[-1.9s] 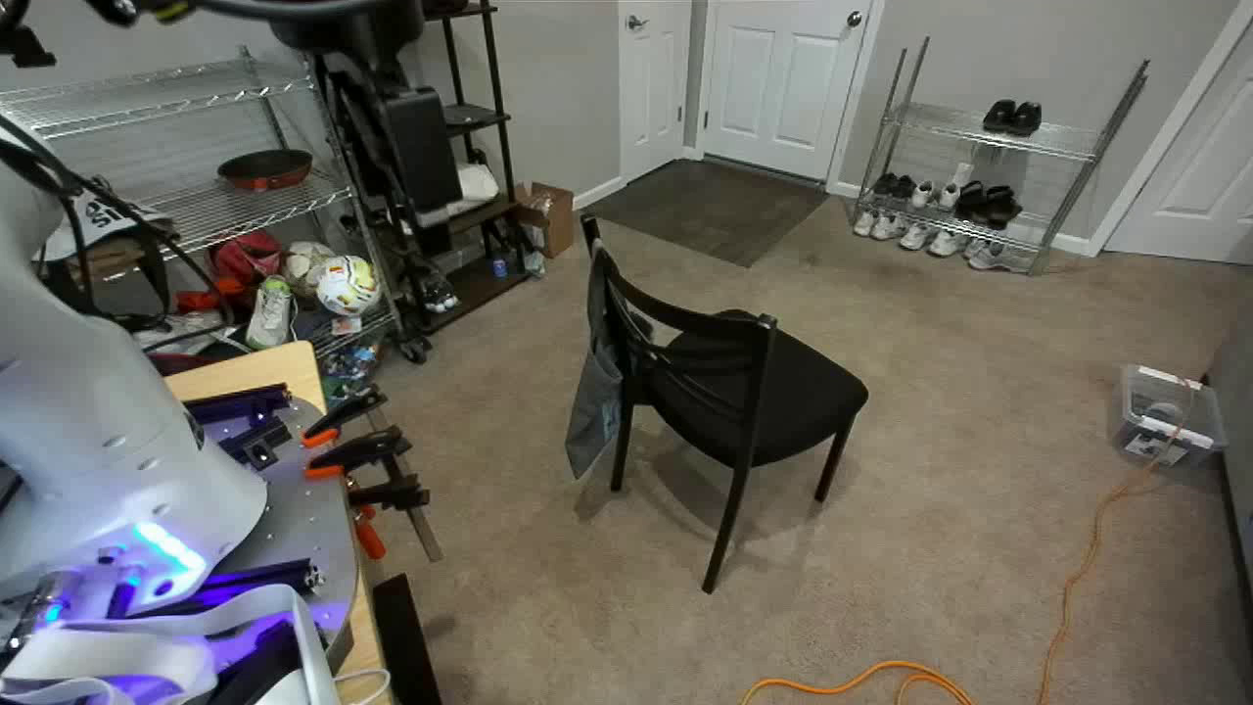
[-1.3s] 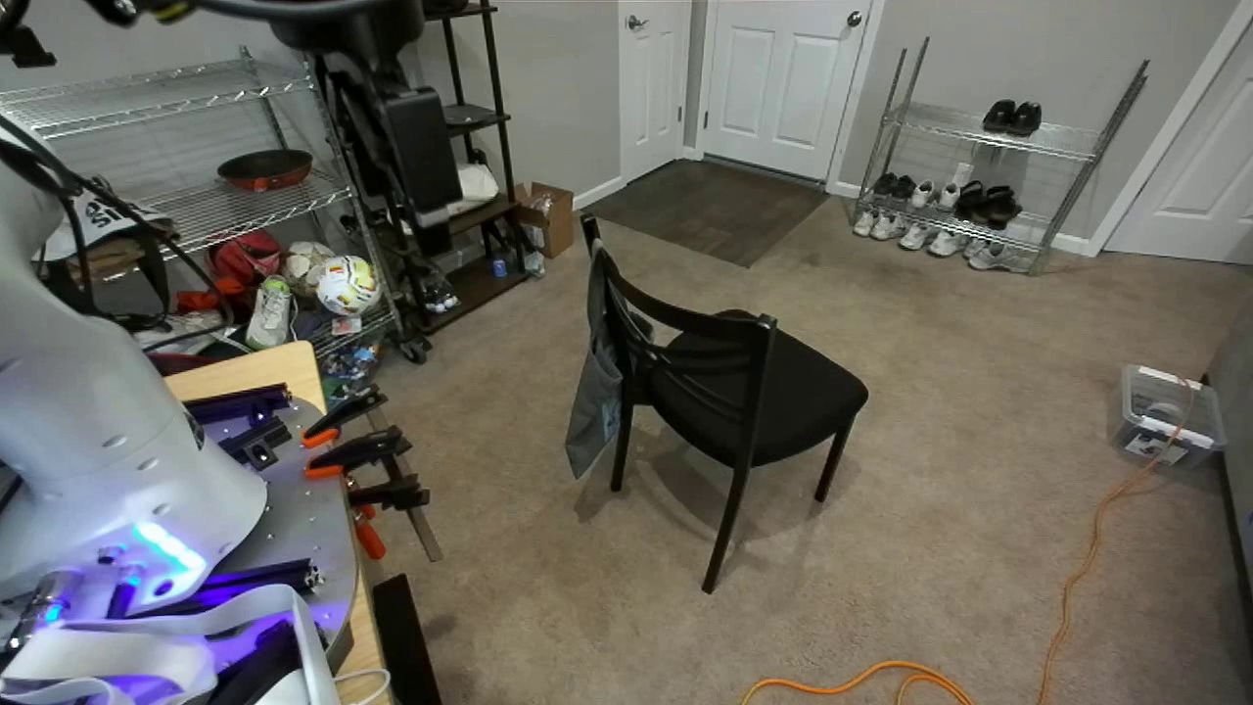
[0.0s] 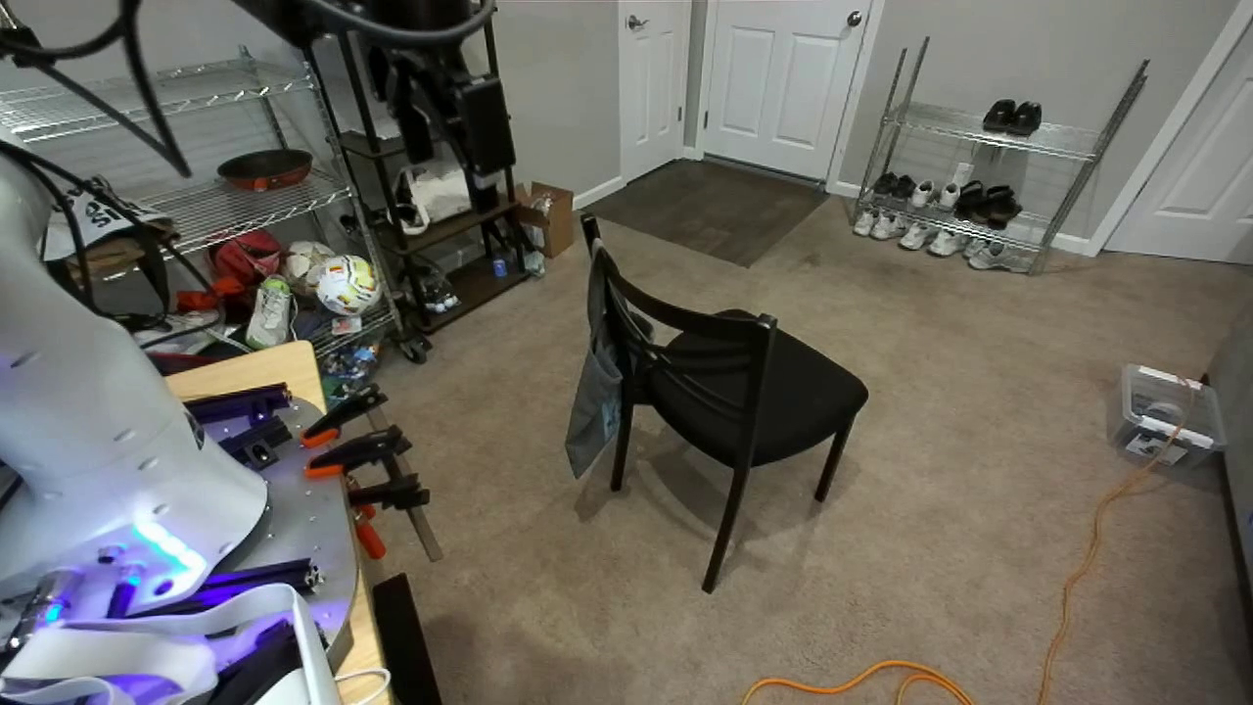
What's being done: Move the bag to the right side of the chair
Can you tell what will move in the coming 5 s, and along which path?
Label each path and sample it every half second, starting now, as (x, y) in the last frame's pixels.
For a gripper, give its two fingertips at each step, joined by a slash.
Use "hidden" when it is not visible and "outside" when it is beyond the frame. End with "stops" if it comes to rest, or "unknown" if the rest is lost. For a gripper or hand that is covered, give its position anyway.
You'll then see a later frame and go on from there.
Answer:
gripper: (484, 210)/(426, 166) (482, 219)/(420, 187) (472, 244)/(407, 217) (465, 253)/(400, 231) (466, 254)/(401, 233) (466, 254)/(401, 232) (480, 249)/(408, 231) (517, 247)/(446, 236) (545, 239)/(484, 236) (573, 230)/(520, 233) (581, 220)/(531, 230)

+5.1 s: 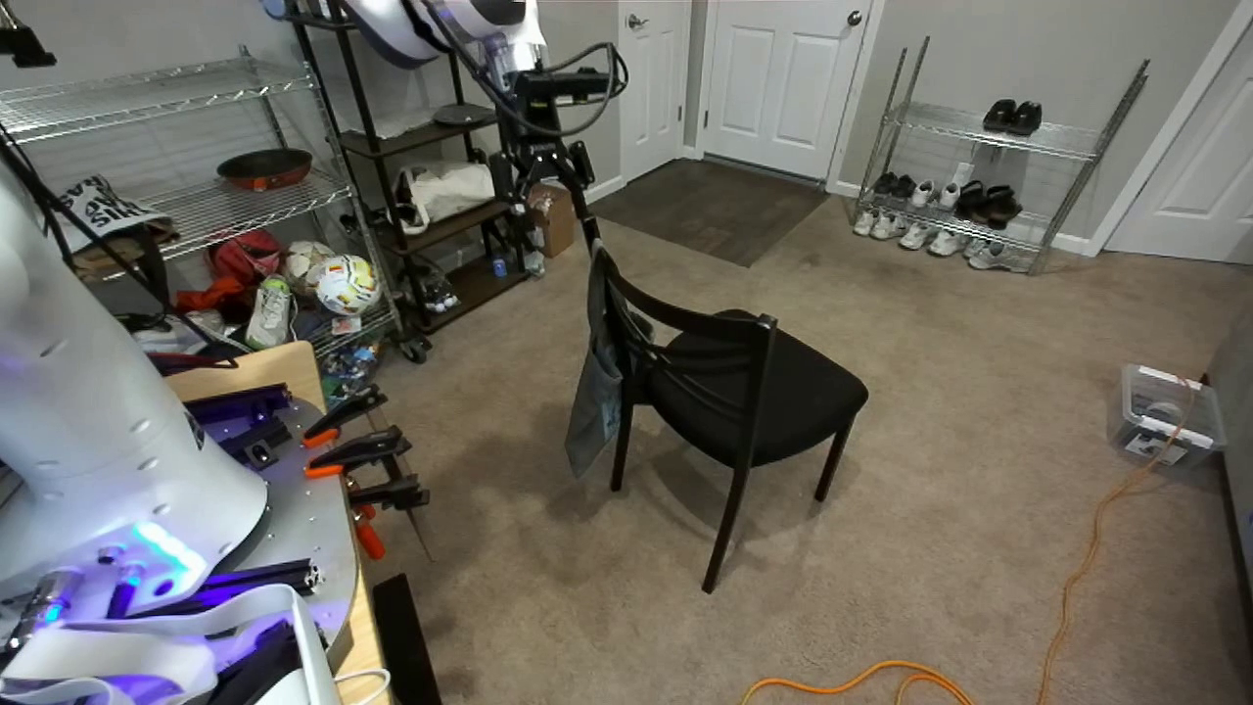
gripper: (582, 219)/(534, 232) (585, 224)/(546, 250) (602, 226)/(566, 256) (601, 227)/(565, 254) (613, 221)/(576, 247) (613, 222)/(574, 244) (615, 228)/(577, 247) (605, 238)/(587, 247) (599, 240)/(593, 243) (609, 233)/(586, 244) (622, 226)/(580, 245)

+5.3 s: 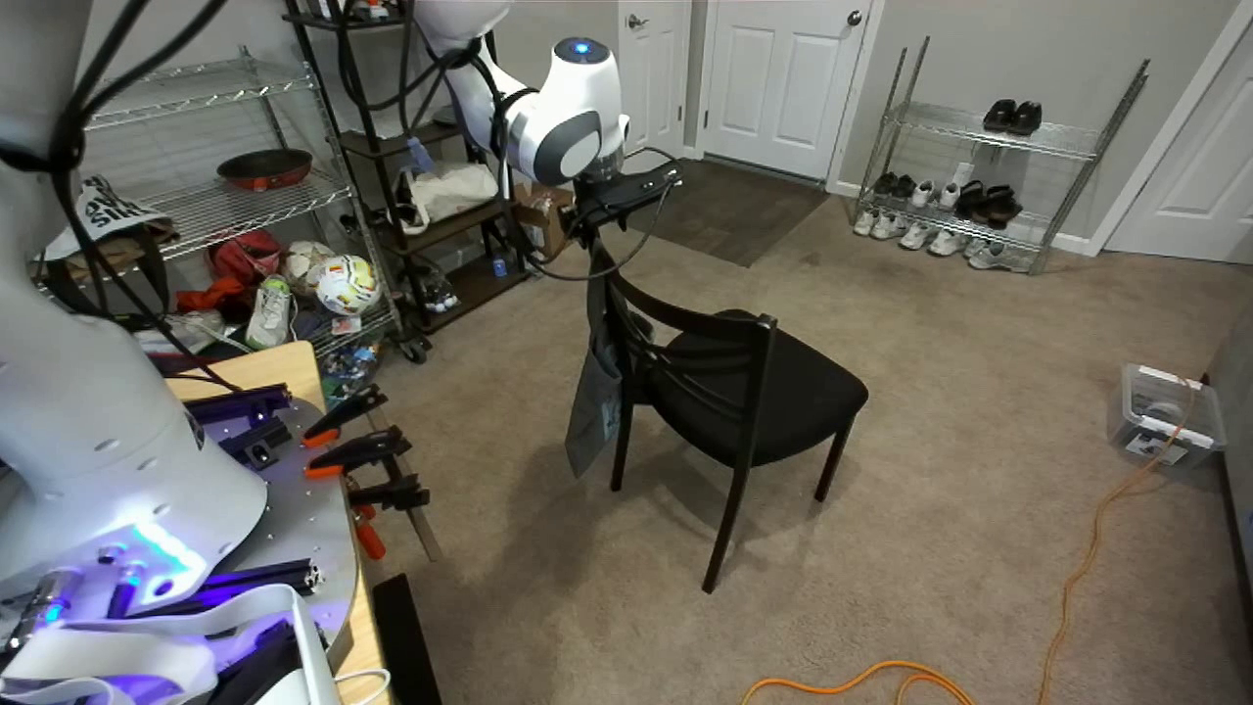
gray tote bag with blue print: (597, 382) (597, 382) (593, 374) (588, 362) (585, 355) (582, 349) (565, 335) (541, 360) (518, 395) (551, 400) (546, 433)
gripper: (621, 229)/(584, 245) (610, 239)/(593, 246) (599, 241)/(593, 244) (582, 210)/(577, 213) (583, 203)/(579, 206) (578, 179)/(574, 181) (562, 181)/(558, 183) (515, 207)/(510, 208) (502, 216)/(497, 216) (508, 218)/(503, 218) (536, 230)/(529, 230)

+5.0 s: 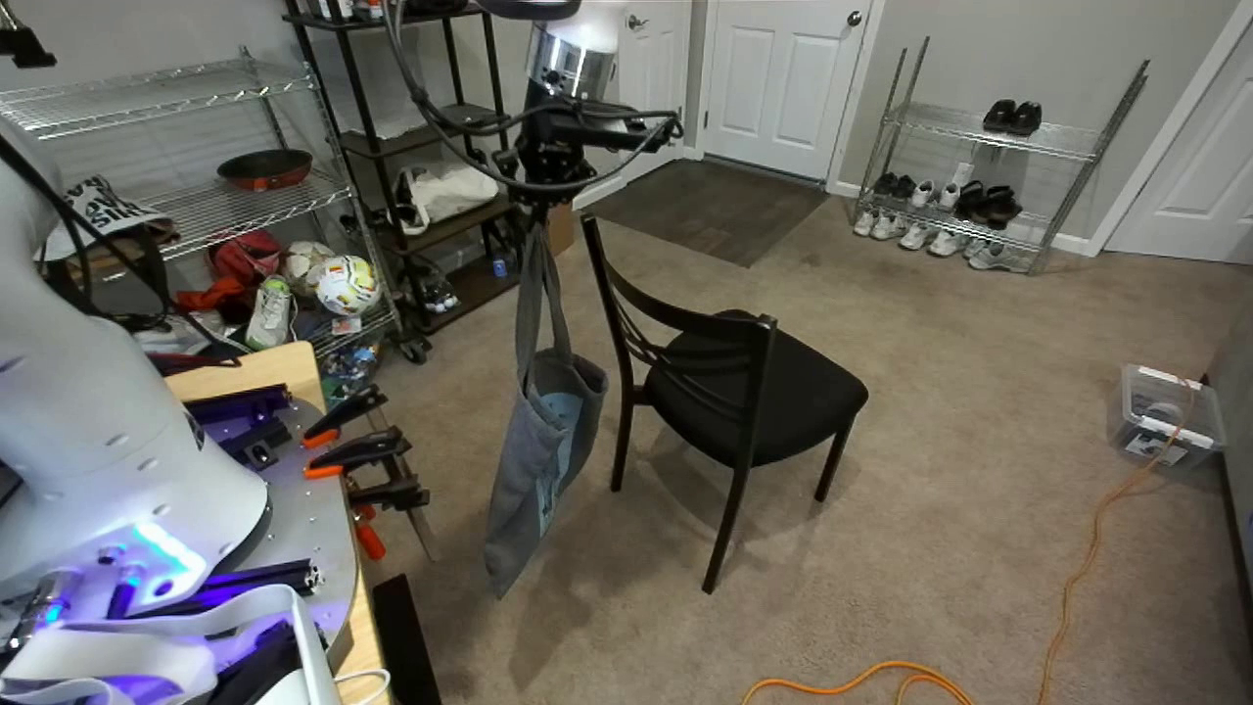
gray tote bag with blue print: (546, 433) (579, 431) (601, 443) (612, 470) (637, 458) (618, 480) (633, 508) (649, 537) (677, 546) (716, 538) (748, 530)
gripper: (536, 230)/(529, 230) (560, 239)/(553, 238) (592, 249)/(585, 248) (626, 257)/(619, 254) (639, 264)/(632, 261) (639, 264)/(632, 261) (640, 275)/(633, 272) (674, 303)/(666, 300) (725, 325)/(716, 323) (778, 339)/(770, 338) (795, 323)/(787, 322)

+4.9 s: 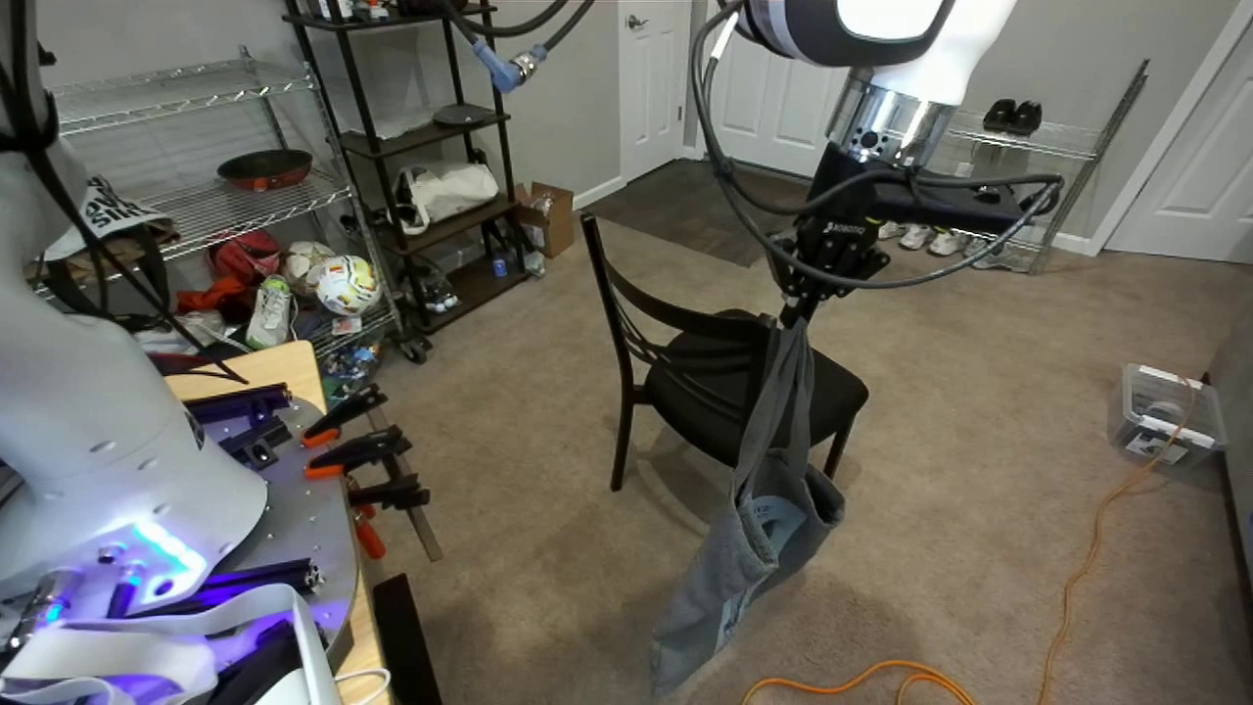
gray tote bag with blue print: (750, 531) (744, 491) (750, 460) (745, 458) (732, 441) (734, 439) (715, 444) (695, 448) (710, 468) (731, 489) (684, 470)
gripper: (795, 327)/(788, 327) (781, 295)/(774, 295) (795, 275)/(789, 275) (778, 263)/(772, 263) (776, 261)/(770, 260) (782, 257)/(776, 255) (715, 246)/(710, 243) (709, 251)/(704, 249) (740, 280)/(735, 277) stops

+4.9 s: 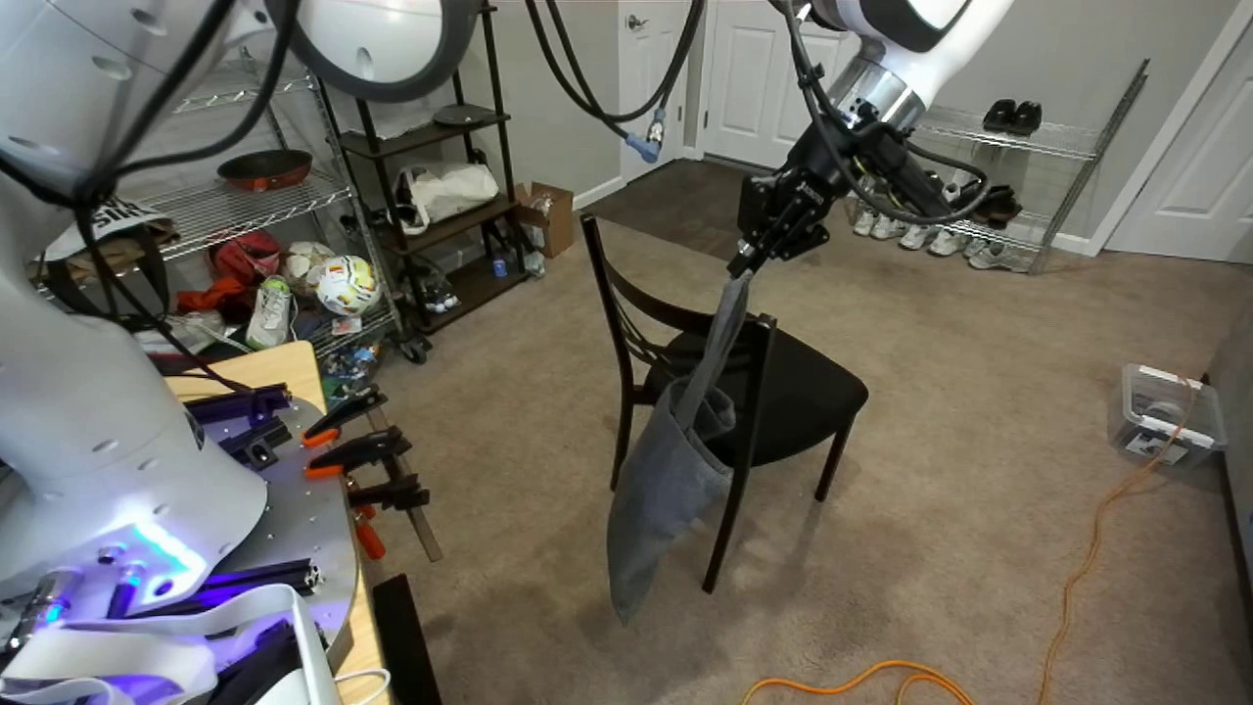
gray tote bag with blue print: (671, 466) (759, 475) (767, 451) (761, 437) (769, 439) (761, 442) (754, 441) (749, 446) (753, 455) (743, 450) (728, 445)
gripper: (739, 280)/(734, 277) (773, 277)/(768, 276) (790, 263)/(786, 263) (787, 261)/(784, 261) (777, 256)/(775, 256) (768, 258)/(765, 257) (751, 261)/(749, 260) (753, 272)/(750, 271) (760, 286)/(757, 285) (736, 280)/(734, 280) (733, 272)/(731, 272)

